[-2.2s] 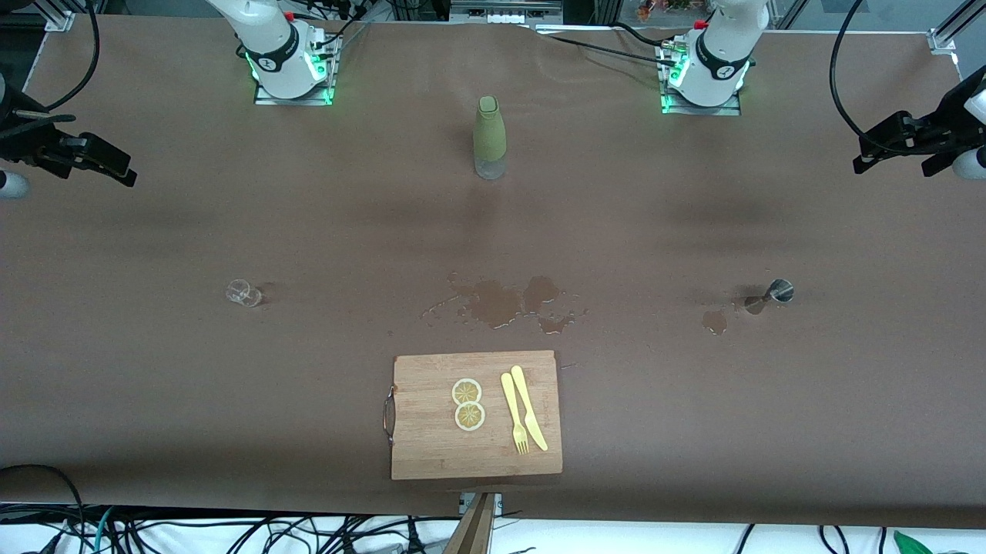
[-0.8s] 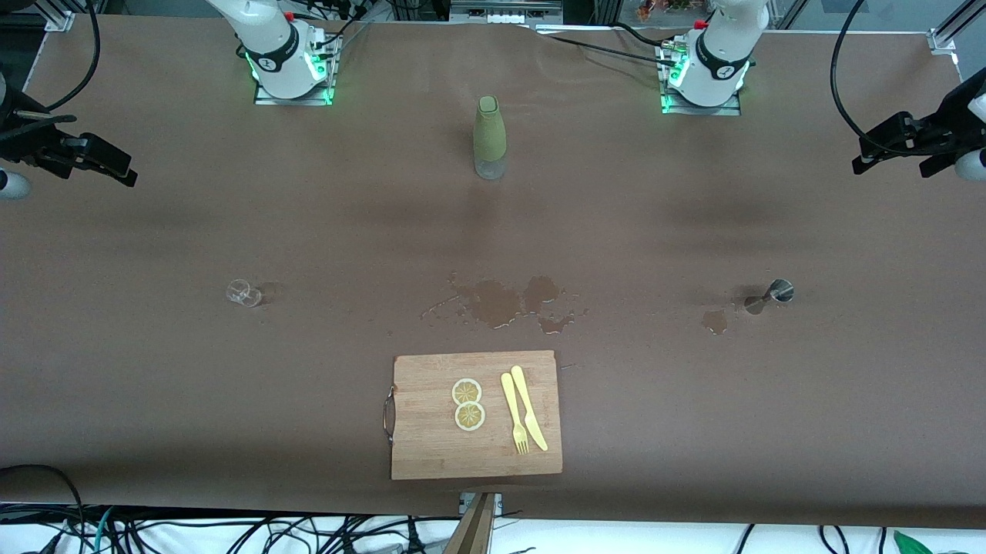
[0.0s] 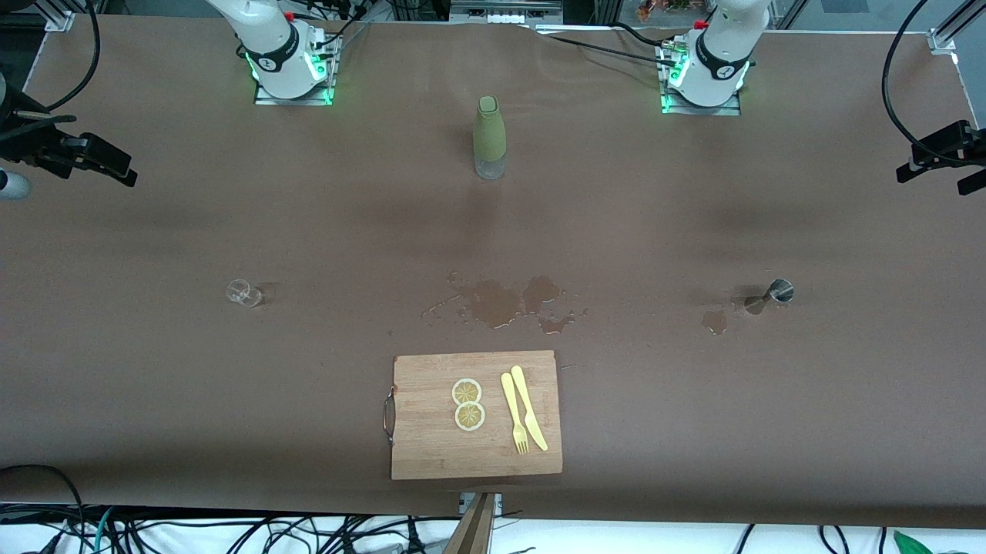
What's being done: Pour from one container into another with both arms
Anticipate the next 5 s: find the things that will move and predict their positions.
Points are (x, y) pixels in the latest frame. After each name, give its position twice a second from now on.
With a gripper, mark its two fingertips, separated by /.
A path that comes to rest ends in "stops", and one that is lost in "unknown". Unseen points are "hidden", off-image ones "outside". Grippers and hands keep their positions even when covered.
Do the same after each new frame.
robot's left gripper: (899, 177)/(956, 187) (911, 185)/(964, 205) (904, 193)/(951, 219) (910, 206)/(940, 247) (888, 237)/(909, 283) (842, 255)/(858, 299) (812, 266)/(827, 308) (782, 275)/(797, 316) (768, 281)/(784, 320) (753, 287)/(768, 325) (744, 296)/(754, 322)
robot's right gripper: (70, 174)/(131, 181) (73, 180)/(135, 179) (76, 211)/(127, 176) (106, 238)/(131, 191) (144, 256)/(151, 210) (188, 282)/(190, 239) (213, 301)/(217, 260) (222, 312)/(227, 272) (238, 317)/(242, 277) (245, 319)/(249, 280) (251, 310)/(253, 290)

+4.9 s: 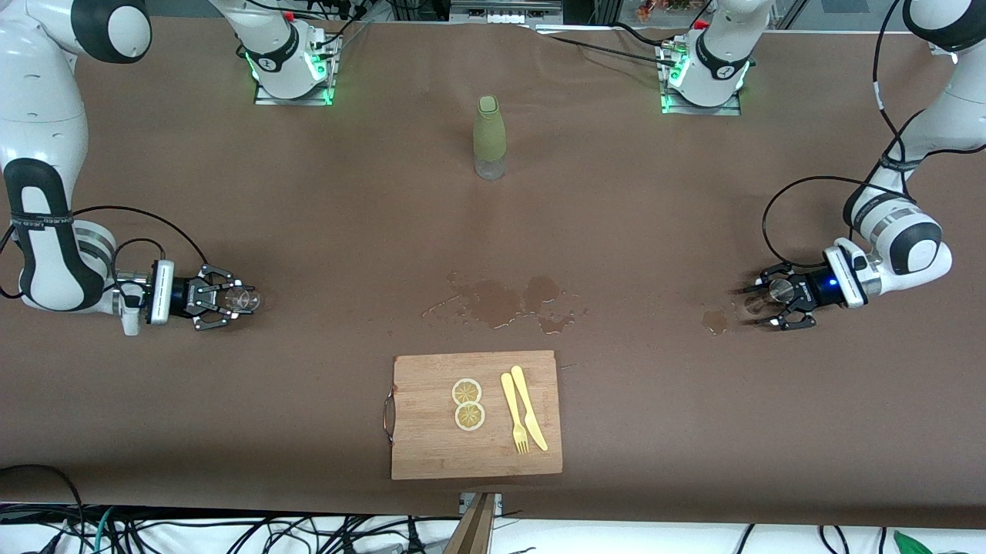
small clear glass: (243, 297) (255, 297) (278, 295) (306, 293) (339, 292) (381, 289) (416, 281) (448, 273) (472, 265) (495, 256) (518, 245)
metal jigger: (770, 295) (766, 299) (755, 301) (729, 300) (676, 294) (608, 288) (567, 286) (535, 286) (525, 290) (517, 294) (516, 294)
robot's left gripper: (744, 294)/(756, 323) (744, 308)/(745, 312) (737, 309)/(738, 312) (713, 307)/(714, 310) (653, 297)/(653, 301) (587, 289)/(587, 292) (539, 283)/(539, 287) (517, 288)/(517, 291) (509, 293)/(509, 297) (500, 297)/(500, 301) (498, 299)/(498, 302)
robot's right gripper: (251, 310)/(253, 290) (260, 305)/(261, 284) (285, 304)/(284, 283) (316, 300)/(314, 280) (347, 297)/(345, 277) (389, 294)/(389, 274) (428, 289)/(431, 271) (456, 274)/(462, 258) (484, 260)/(493, 247) (500, 252)/(512, 242) (525, 239)/(537, 228)

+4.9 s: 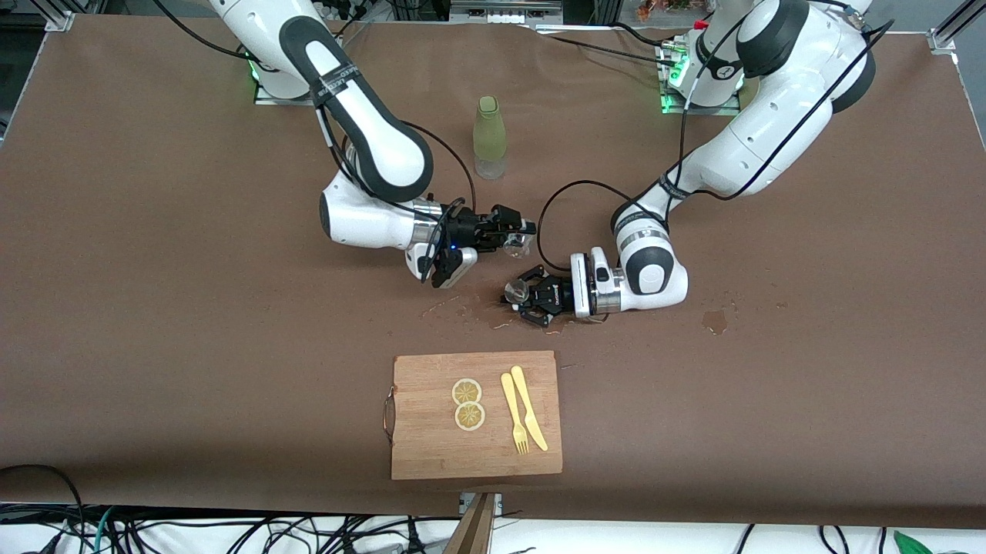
small clear glass: (518, 243) (520, 251) (521, 258) (522, 264) (523, 267) (523, 269) (519, 274) (508, 280) (476, 287) (411, 295) (341, 305)
metal jigger: (516, 294) (515, 294) (515, 294) (515, 294) (515, 294) (515, 294) (515, 294) (515, 294) (516, 295) (524, 303) (544, 320)
robot's left gripper: (499, 299)/(499, 303) (497, 299)/(498, 302) (497, 298)/(498, 302) (498, 298)/(498, 302) (497, 298)/(497, 301) (497, 298)/(497, 301) (497, 298)/(498, 301) (498, 298)/(498, 302) (498, 299)/(499, 303) (503, 307)/(504, 311) (525, 327)/(526, 331)
robot's right gripper: (521, 241)/(533, 230) (526, 243)/(539, 232) (525, 254)/(538, 245) (527, 257)/(540, 249) (530, 260)/(543, 253) (532, 261)/(544, 255) (530, 263)/(542, 257) (522, 270)/(535, 261) (476, 289)/(492, 275) (405, 299)/(419, 282) (340, 314)/(349, 294)

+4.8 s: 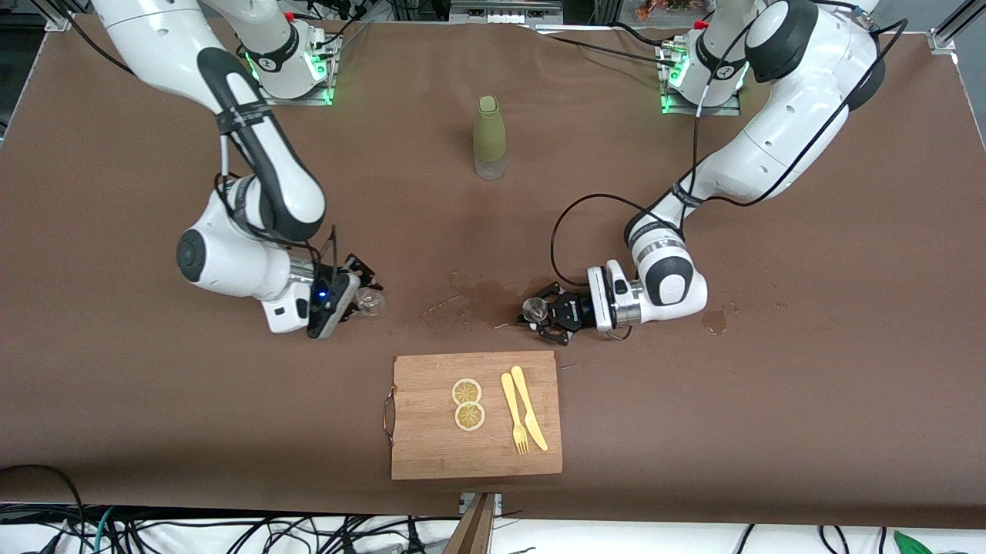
small clear glass: (370, 302) (305, 308) (269, 306) (258, 305) (251, 303) stops
metal jigger: (533, 312) (560, 330) (616, 341) (689, 336) (740, 325) (778, 312) (781, 306) (780, 301) (780, 296) stops
robot's left gripper: (516, 319)/(516, 323) (539, 337)/(539, 341) (594, 348)/(595, 353) (664, 339)/(665, 343) (717, 327)/(717, 331) (752, 314)/(753, 318) (764, 308)/(765, 312) (762, 305)/(763, 309) (755, 300)/(756, 304) (753, 294)/(758, 308) (756, 281)/(768, 320)
robot's right gripper: (365, 308)/(377, 289) (304, 318)/(311, 297) (267, 317)/(272, 297) (258, 318)/(263, 297) (243, 322)/(252, 285) (203, 315)/(212, 275) (165, 292)/(183, 251) (179, 266)/(213, 230) (221, 241)/(267, 217) (228, 221)/(283, 212) (135, 200)/(196, 203)

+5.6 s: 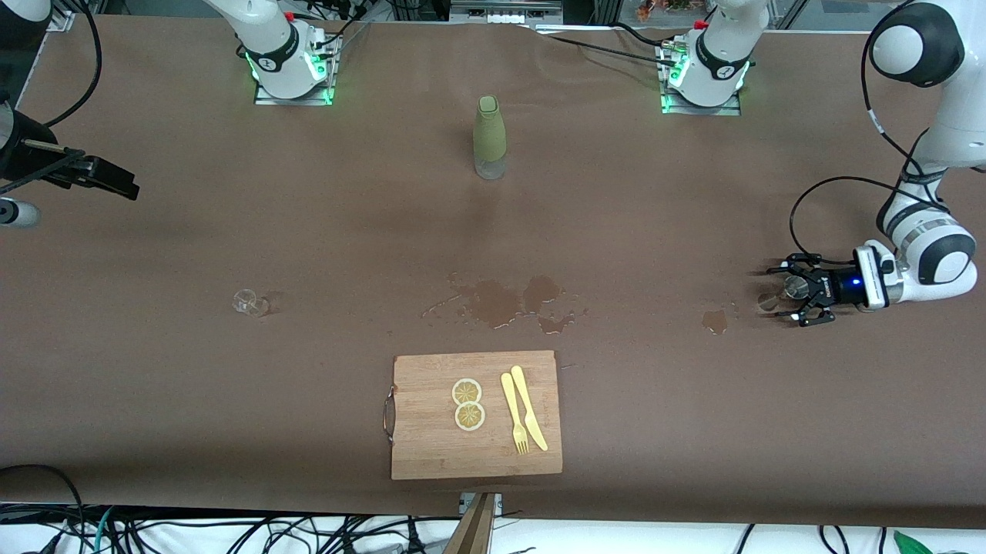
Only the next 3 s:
robot's left gripper: (768, 274)/(775, 314) (788, 266)/(793, 307) (831, 266)/(839, 309) (872, 262)/(889, 308) (876, 241)/(908, 278) (849, 195)/(906, 201) (862, 159)/(928, 155)
robot's right gripper: (72, 183)/(133, 194) (64, 200)/(124, 210) (49, 219)/(111, 226) (64, 219)/(123, 226) (76, 212)/(134, 218) stops

